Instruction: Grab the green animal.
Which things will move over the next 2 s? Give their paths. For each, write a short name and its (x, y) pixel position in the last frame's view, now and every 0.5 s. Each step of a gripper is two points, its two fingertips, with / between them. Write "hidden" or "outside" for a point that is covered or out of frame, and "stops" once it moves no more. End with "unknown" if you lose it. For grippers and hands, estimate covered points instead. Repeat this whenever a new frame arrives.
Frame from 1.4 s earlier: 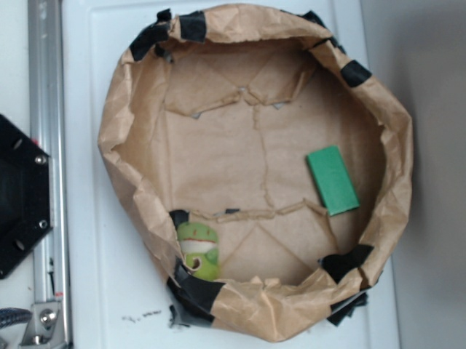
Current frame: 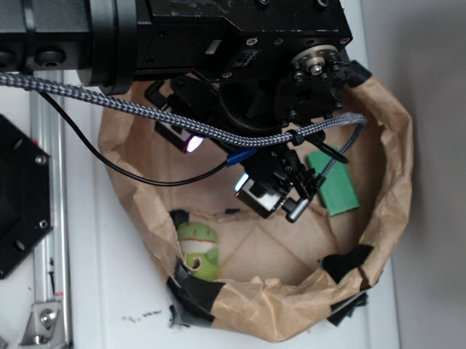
green plush animal: (198, 252) (198, 252) (201, 256) (212, 267) (225, 278)
black robot gripper: (191, 145)/(241, 185) (188, 180)/(236, 217) (190, 217)/(236, 252) (203, 246)/(241, 275) (217, 266)/(244, 286)

